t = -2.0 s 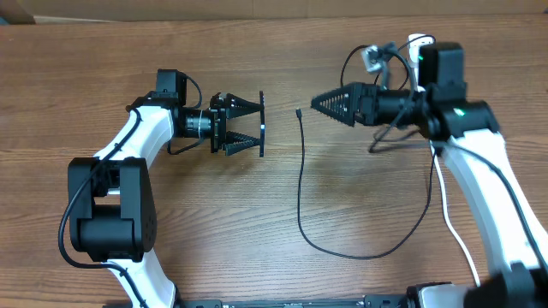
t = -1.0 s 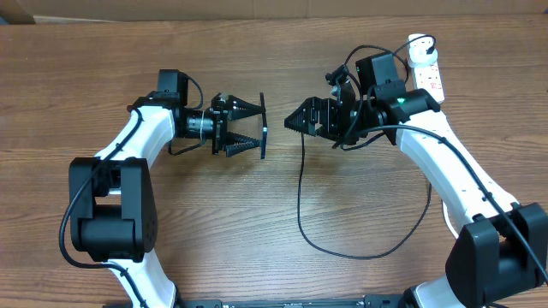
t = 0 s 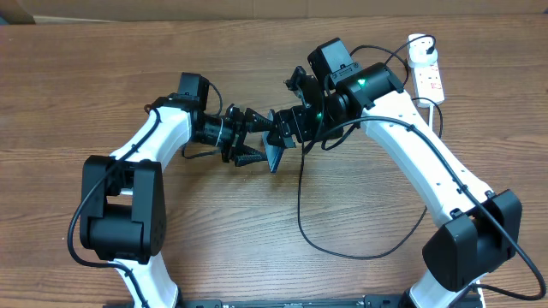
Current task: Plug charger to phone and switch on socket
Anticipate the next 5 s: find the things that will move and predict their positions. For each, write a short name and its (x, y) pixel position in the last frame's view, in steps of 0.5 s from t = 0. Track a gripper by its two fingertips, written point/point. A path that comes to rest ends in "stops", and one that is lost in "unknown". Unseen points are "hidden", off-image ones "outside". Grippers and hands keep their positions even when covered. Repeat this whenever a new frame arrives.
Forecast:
Galaxy smartphone: (273, 141) (280, 144) (281, 145) (281, 142) (278, 133) (279, 129) (279, 129) (279, 129) (281, 137) (284, 138) (290, 142)
robot's left gripper: (270, 153)/(278, 130) (275, 156)/(285, 134) (275, 156)/(284, 134) (277, 153)/(286, 131) (275, 145)/(280, 122) (276, 141)/(281, 118) (276, 141)/(281, 118) (276, 142)/(281, 118) (281, 146)/(287, 122) (282, 147)/(289, 124) (286, 150)/(294, 128)
robot's right gripper: (272, 142)/(303, 135) (274, 142)/(299, 136) (271, 146)/(296, 140) (290, 121)/(321, 133) (302, 129)/(306, 158) (299, 132)/(308, 161) (287, 140)/(311, 160) (297, 128)/(323, 138) (270, 140)/(295, 140) (272, 139)/(298, 140) (280, 127)/(304, 131)

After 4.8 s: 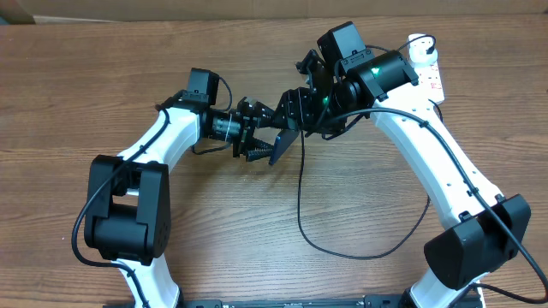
robot's right gripper: (274, 125)/(300, 128) (285, 130)/(309, 136) (287, 132)/(309, 138) (282, 137)/(305, 143) (288, 138)/(309, 144) (285, 137)/(314, 145) (283, 136)/(315, 145) (283, 135)/(314, 144) (283, 136)/(315, 144) (301, 125)/(332, 134) (288, 142)/(324, 150)

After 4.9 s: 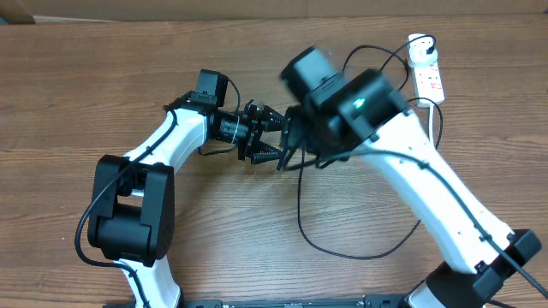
Galaxy smartphone: (290, 142) hidden hidden hidden hidden hidden hidden hidden hidden hidden (324, 86)
robot's left gripper: (287, 151)/(295, 129) (287, 151)/(295, 129) (287, 151)/(295, 129) (287, 151)/(295, 128) (287, 152)/(295, 129) (290, 154)/(299, 131) (290, 154)/(298, 131) (290, 154)/(298, 131) (290, 155)/(302, 120) (278, 138)/(286, 105) (283, 111)/(289, 86)
robot's right gripper: (290, 140)/(324, 147) (280, 146)/(315, 158) (280, 145)/(309, 158) (279, 146)/(304, 157) (284, 146)/(301, 154) (290, 146)/(296, 149) (295, 148)/(296, 148) (296, 148)/(296, 148) (299, 146)/(299, 146) (323, 124)/(323, 124) (339, 90)/(339, 90)

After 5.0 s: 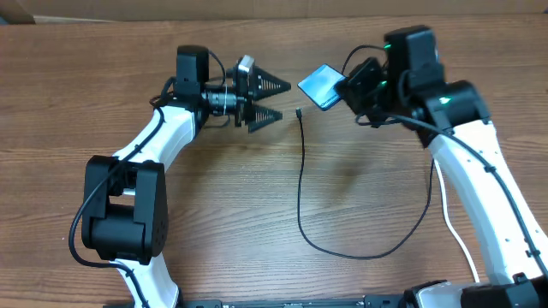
Galaxy smartphone: (324, 86) (316, 82) (314, 77) (307, 80) (308, 78) (305, 79) (305, 80) (303, 89) (301, 98) (296, 95) (288, 86)
robot's left gripper: (283, 111)/(289, 86) (303, 94)/(308, 68) (306, 88)/(308, 68) (313, 89)/(314, 73) (313, 81)/(313, 74) (312, 77)/(312, 76) (312, 77)/(312, 77) (307, 82)/(307, 82) (303, 94)/(303, 94) (305, 91)/(305, 91) (294, 81)/(294, 80)
robot's right gripper: (339, 90)/(339, 90) (332, 85)/(332, 85) (329, 81)/(329, 81) (320, 83)/(320, 83) (322, 85)/(322, 85) (313, 84)/(322, 97) (308, 78)/(329, 103) (360, 83)/(388, 112) (393, 101)/(427, 129) (388, 102)/(422, 128) (389, 95)/(422, 120)

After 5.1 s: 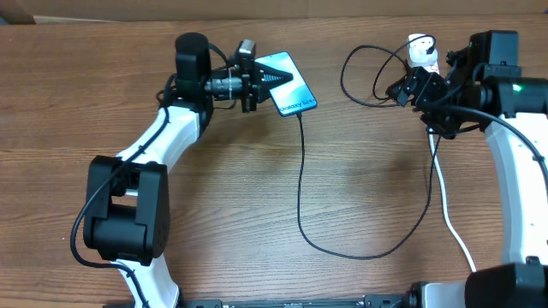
Galaxy smartphone: (286, 84) (253, 74) (238, 69) (235, 69) (233, 68) stops
robot's left gripper: (288, 79)/(288, 79) (256, 70)/(256, 70) (241, 66)/(241, 66) (235, 64)/(235, 64) stops
robot's right gripper: (387, 94)/(418, 117) (328, 99)/(359, 105) (317, 94)/(343, 97) (297, 109)/(321, 108) (294, 114)/(316, 111) (293, 114)/(310, 111) (293, 120)/(306, 117) (294, 115)/(304, 113) (297, 114)/(302, 113) (298, 115)/(301, 114) (300, 119)/(303, 119)

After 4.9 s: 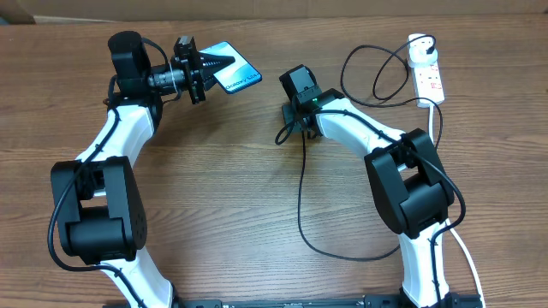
robot's right gripper: (300, 117)/(302, 117) (292, 126)/(314, 122) (295, 125)/(307, 122) (299, 123)/(306, 122) (300, 123)/(305, 122) (298, 124)/(308, 121) (302, 128)/(308, 127) (304, 127)/(304, 127) stops

